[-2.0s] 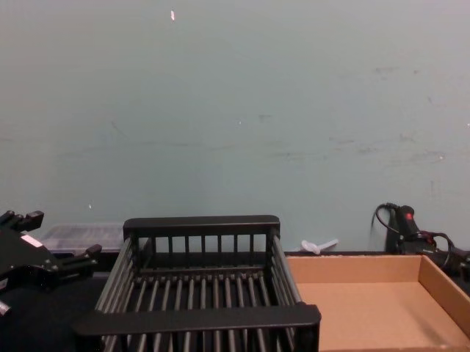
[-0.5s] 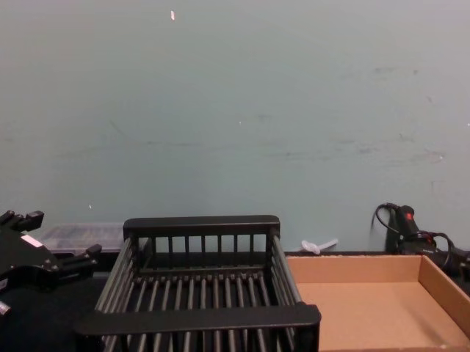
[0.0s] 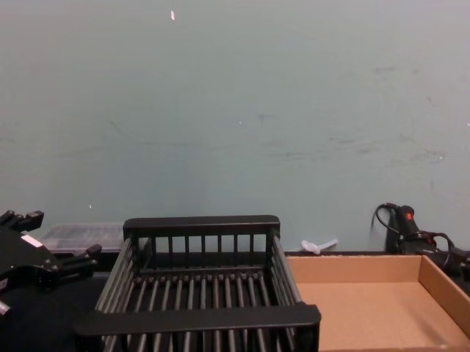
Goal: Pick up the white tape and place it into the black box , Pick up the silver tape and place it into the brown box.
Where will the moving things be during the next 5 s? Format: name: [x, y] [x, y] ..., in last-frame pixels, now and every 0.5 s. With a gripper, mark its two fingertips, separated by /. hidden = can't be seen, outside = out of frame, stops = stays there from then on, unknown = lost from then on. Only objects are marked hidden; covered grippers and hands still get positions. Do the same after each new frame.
right gripper: [452, 256]/[469, 235] [452, 252]/[469, 232] [452, 280]/[469, 256] outside outside outside outside outside outside outside outside

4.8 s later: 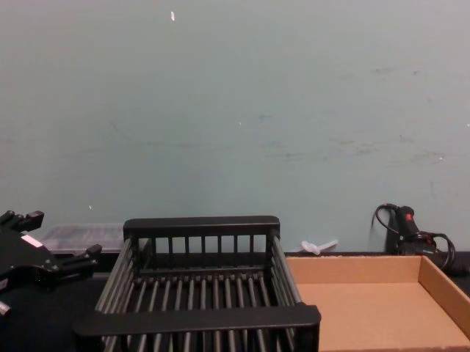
white tape roll: hidden hidden hidden hidden hidden hidden [448, 317] [403, 266] [336, 233] [273, 226] [233, 242]
right gripper: outside outside outside outside outside outside [466, 281]/[469, 275] [422, 243]/[429, 236] [353, 211]/[362, 205] [291, 205]/[298, 199] [250, 221]/[258, 216]

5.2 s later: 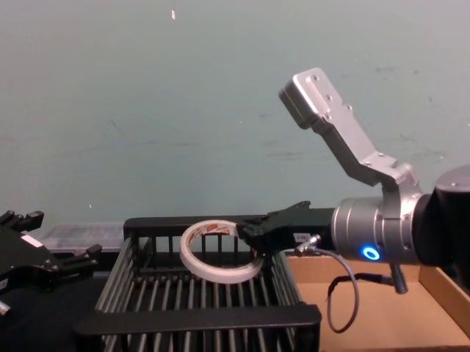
white tape roll: [222, 252] [226, 292] [228, 311] stops
right gripper: [239, 230]/[246, 225] [234, 234]/[248, 224] [225, 239]/[254, 220] [218, 243]/[262, 216] [227, 241]/[272, 211] [284, 243]/[330, 214] [345, 259]/[394, 228] [395, 309]/[448, 274] outside outside outside

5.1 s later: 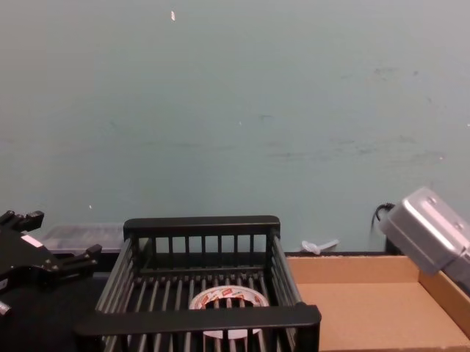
silver tape roll: hidden hidden hidden hidden hidden hidden hidden hidden [388, 232] [371, 247] [367, 280]
right gripper: outside outside outside outside outside outside [330, 351]/[342, 351] [367, 275]/[379, 271] [392, 216]/[404, 208] [375, 232]/[385, 227] [370, 266]/[381, 262]

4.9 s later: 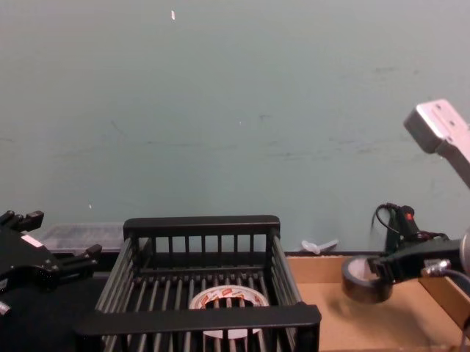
silver tape roll: [367, 279] [367, 284] [370, 308] stops
right gripper: [370, 265]/[381, 262] [369, 270]/[381, 265] [359, 274]/[389, 260] [350, 277]/[398, 253] [351, 274]/[400, 249] [368, 234]/[422, 213] [377, 237]/[434, 214] [386, 241]/[446, 216] stops

